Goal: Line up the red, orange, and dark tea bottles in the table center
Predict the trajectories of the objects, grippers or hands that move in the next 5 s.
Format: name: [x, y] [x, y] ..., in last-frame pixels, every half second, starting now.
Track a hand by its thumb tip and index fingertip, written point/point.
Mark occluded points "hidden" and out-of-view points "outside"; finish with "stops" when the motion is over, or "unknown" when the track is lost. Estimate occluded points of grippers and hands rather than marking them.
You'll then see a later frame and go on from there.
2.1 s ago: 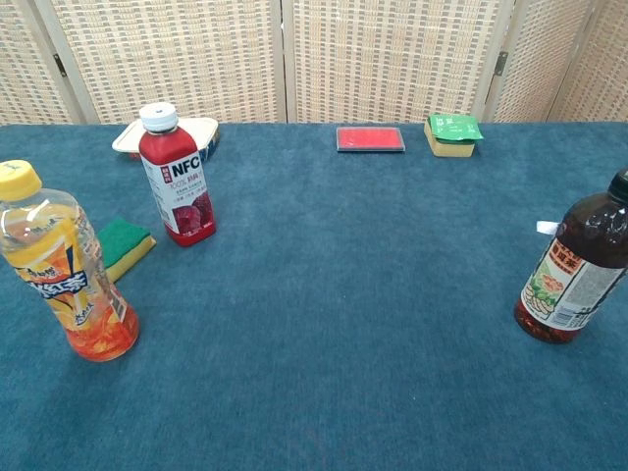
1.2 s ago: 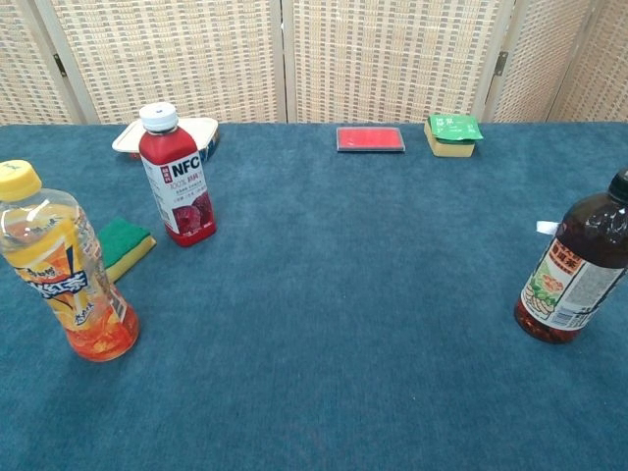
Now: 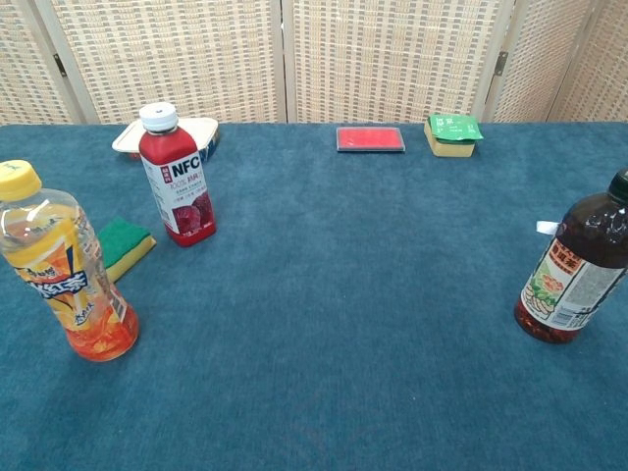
orange iced tea bottle with yellow cap: [67, 270] [67, 270] [67, 270] [67, 270] [69, 270] [71, 271] [68, 270] [69, 255] [90, 206] [136, 159] [185, 148]
left robot hand: outside outside [0, 278]/[27, 169] [12, 278]/[69, 179] [54, 276]/[104, 186] [76, 279]/[117, 206] [83, 281]/[114, 222] [92, 255]/[102, 222] [116, 207]/[120, 170] [165, 165]/[166, 125] [217, 157]/[214, 112]

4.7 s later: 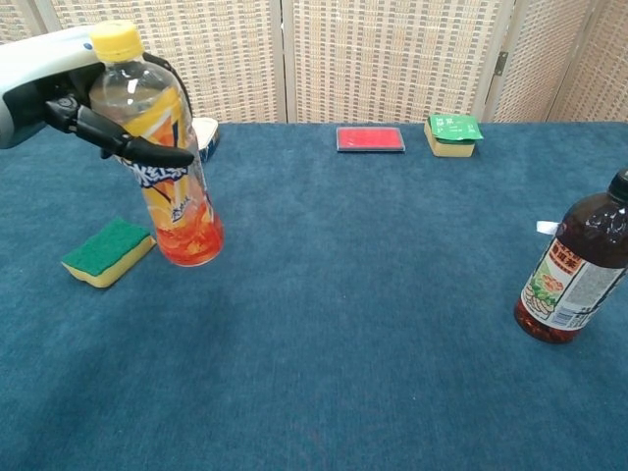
orange iced tea bottle with yellow cap: [161, 150] [205, 146] [236, 154] [264, 164] [278, 178] [285, 192] [285, 196] [276, 196] [267, 194] stops
left robot hand: [191, 158]/[191, 117] [239, 157]/[234, 108] [270, 165]/[261, 114] [298, 174]/[286, 122] [311, 188]/[301, 137] [317, 203]/[309, 151] [317, 208]/[317, 151] [302, 200]/[314, 136] [281, 184]/[293, 116] [267, 174]/[280, 103] [244, 155]/[258, 84]

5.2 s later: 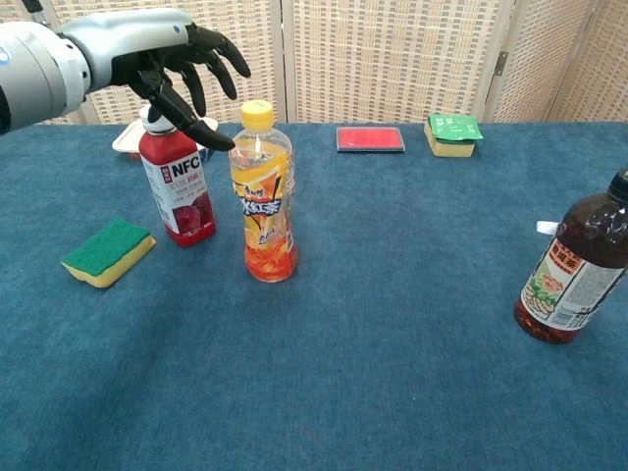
red NFC juice bottle with white cap: [177, 179] [177, 179] [177, 179] [177, 179] [177, 179] [178, 179] [179, 179] [180, 178] [179, 172] [164, 169] [151, 179]
left robot hand: [233, 146]/[247, 75] [162, 123]/[177, 30] [111, 155]/[119, 67] [128, 169]/[128, 95] [163, 167]/[160, 102] [190, 174]/[185, 115] [197, 181]/[190, 128] [192, 173]/[177, 130] [189, 162]/[170, 122] [176, 162]/[163, 118] [163, 178]/[165, 130]

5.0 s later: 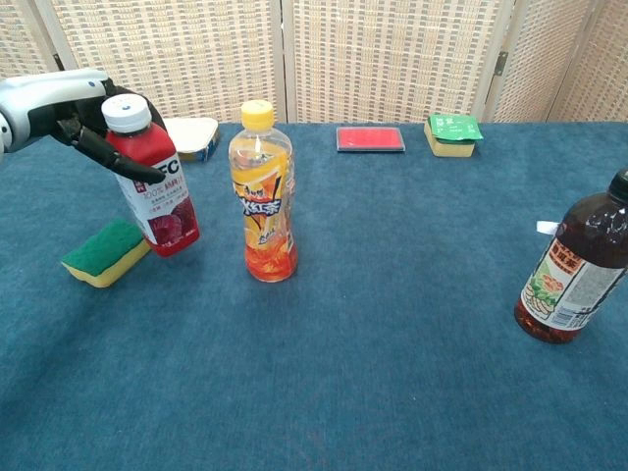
red NFC juice bottle with white cap: [151, 179] [171, 192] [182, 201] [189, 201] [192, 206] stops
left robot hand: [163, 178]/[165, 130] [182, 190]/[182, 143] [193, 200]/[194, 153] [199, 202]/[201, 154] [199, 205]/[204, 150] [195, 205]/[207, 133] [152, 202]/[171, 116] [24, 218]/[58, 108] outside outside outside

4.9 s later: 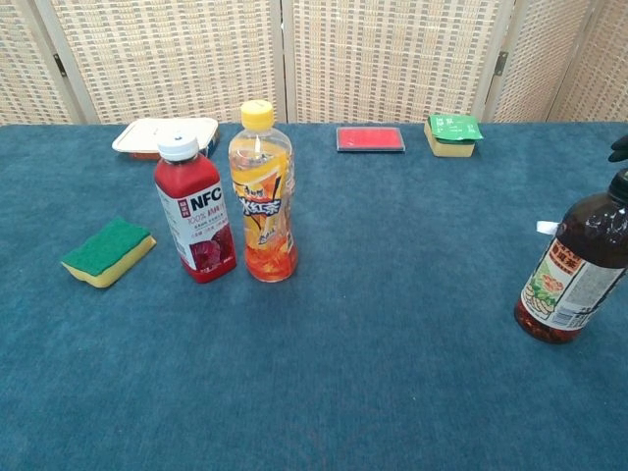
dark tea bottle with black cap: [580, 262] [580, 262] [580, 262] [576, 256] [575, 233] [557, 180] [491, 147] [436, 158] [391, 176] [368, 184] [358, 194]
right robot hand: [626, 253]/[613, 147] [623, 283]/[586, 179] [597, 287]/[562, 186] [583, 280]/[557, 198] [578, 259]/[557, 182] [559, 211]/[536, 131] [488, 174]/[466, 102] [428, 181]/[411, 112] [383, 197]/[369, 128] [360, 204]/[347, 137] [349, 212]/[338, 145]

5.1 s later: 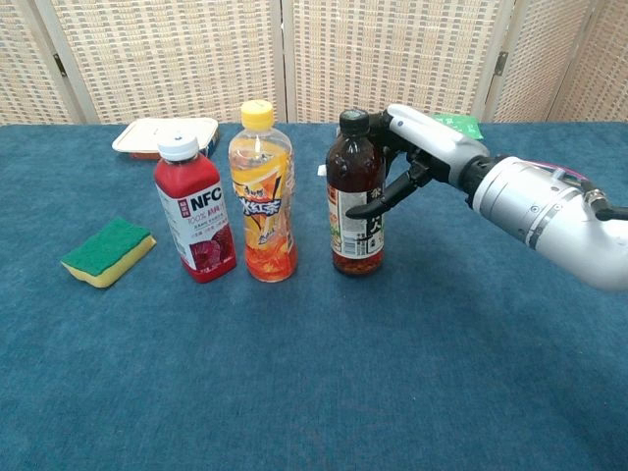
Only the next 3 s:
right robot hand: [347, 214]/[337, 147] [348, 220]/[337, 152] [358, 218]/[335, 137] [375, 201]/[346, 97] [443, 169]/[409, 40] [509, 145]/[473, 3] outside

